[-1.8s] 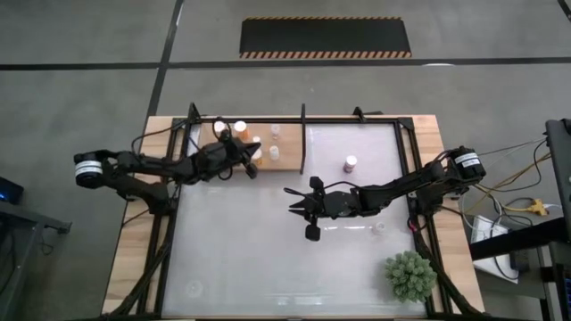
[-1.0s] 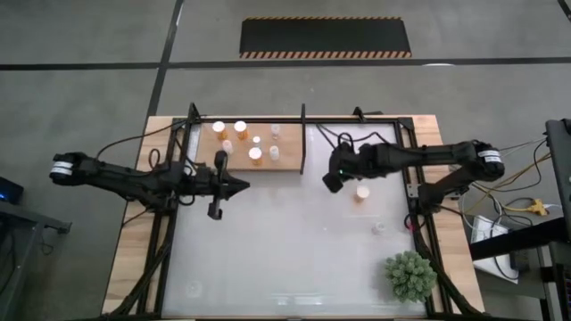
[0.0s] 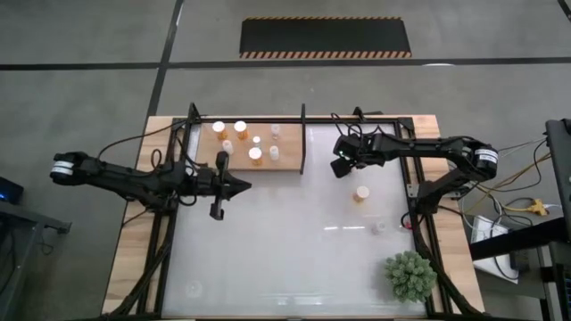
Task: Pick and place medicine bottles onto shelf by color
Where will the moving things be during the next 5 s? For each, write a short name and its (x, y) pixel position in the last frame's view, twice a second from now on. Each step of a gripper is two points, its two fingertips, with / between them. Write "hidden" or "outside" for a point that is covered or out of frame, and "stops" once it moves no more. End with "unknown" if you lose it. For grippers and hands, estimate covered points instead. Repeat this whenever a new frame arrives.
purple bottle with white cap: hidden hidden hidden (324, 131) (316, 136) (311, 134) (309, 124) hidden hidden hidden hidden
robot's right gripper: (342, 162)/(354, 156) (344, 160)/(351, 157) (340, 149)/(346, 143) (324, 128)/(329, 122) (312, 134)/(318, 129) (311, 137)/(317, 133) (324, 110)/(330, 104) (289, 139)/(291, 130) (281, 148)/(281, 140) (284, 152)/(285, 142) (285, 153)/(285, 141)

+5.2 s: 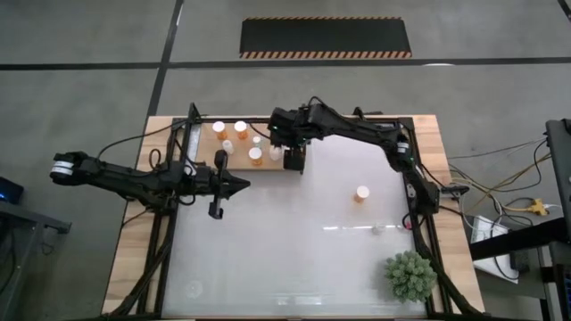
robot's left gripper: (249, 182)/(249, 182) (268, 197)/(268, 197) (288, 180)/(288, 180) (291, 164)/(291, 164) (289, 156)/(289, 156) (287, 173)/(287, 173) (276, 212)/(276, 212) (299, 211)/(299, 211) (328, 199)/(328, 199) (334, 201)/(335, 205) (345, 188)/(349, 202)
robot's right gripper: (287, 152)/(288, 141) (301, 203)/(300, 195) (314, 230)/(314, 227) (316, 230)/(316, 227) (315, 230)/(315, 228) (316, 227)/(315, 225) (304, 232)/(304, 232) (320, 213)/(320, 213) (332, 214)/(332, 214) (345, 233)/(345, 233) (356, 236)/(356, 236)

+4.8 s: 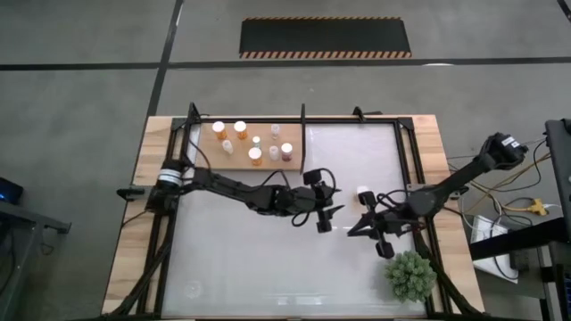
robot's left gripper: (340, 192)/(343, 205) (351, 183)/(355, 197) (361, 183)/(365, 196) (360, 183)/(364, 199) (359, 183)/(364, 201) (359, 182)/(364, 200) (361, 182)/(366, 199) (358, 183)/(363, 200) (356, 186)/(360, 200) stops
robot's right gripper: (350, 235)/(350, 235) (363, 235)/(363, 235) stops

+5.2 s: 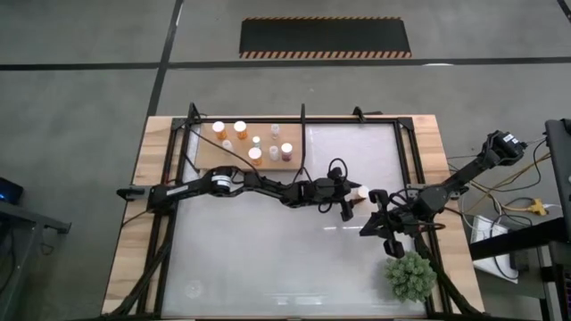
orange bottle with white cap: (361, 194) (362, 194) (363, 192) (349, 185) (274, 156) (234, 153) (216, 155) stops
robot's left gripper: (362, 186)/(365, 197) (362, 186)/(365, 197) (362, 187)/(365, 196) (357, 180)/(360, 190) (274, 152)/(283, 159) (215, 147)/(226, 150) (211, 150)/(221, 153) (211, 156)/(220, 158) (209, 155)/(218, 156) (207, 155)/(221, 156) (208, 149)/(222, 151)

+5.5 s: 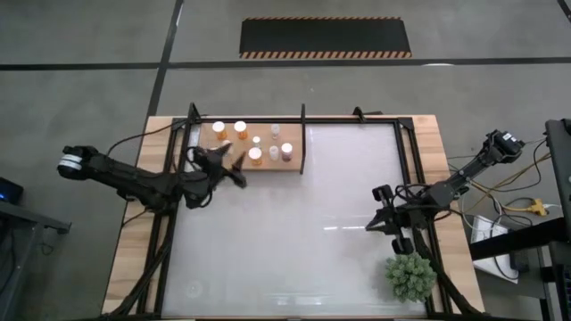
robot's left gripper: (230, 143)/(243, 150) (258, 186)/(260, 204) (253, 185)/(254, 203) (251, 184)/(252, 201) (243, 179)/(245, 196) (237, 177)/(238, 195) (231, 176)/(232, 193) (224, 174)/(226, 191) (221, 170)/(222, 188) stops
robot's right gripper: (369, 228)/(369, 228) (346, 224)/(346, 224) (367, 235)/(367, 235) (379, 231)/(379, 230) (376, 232)/(388, 226) (369, 234)/(384, 230) (368, 232)/(378, 231) (367, 230)/(375, 229) (366, 231)/(373, 229) (334, 233)/(340, 231) (293, 194)/(297, 189)

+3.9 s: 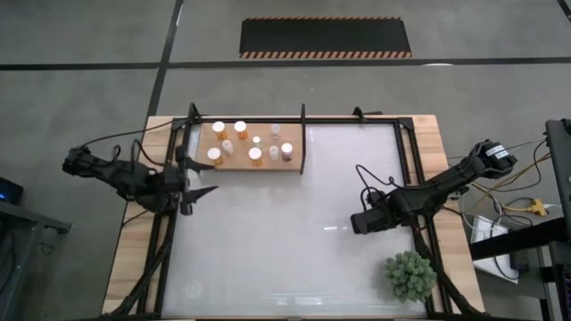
robot's right gripper: (368, 230)/(375, 229) (345, 234)/(351, 232) (297, 207)/(302, 203) (275, 144)/(279, 139) (278, 130)/(281, 125) (277, 134)/(279, 129) (277, 136)/(280, 131) (277, 141)/(279, 134) (275, 141)/(278, 133) (273, 137)/(276, 128) (265, 158)/(265, 157)

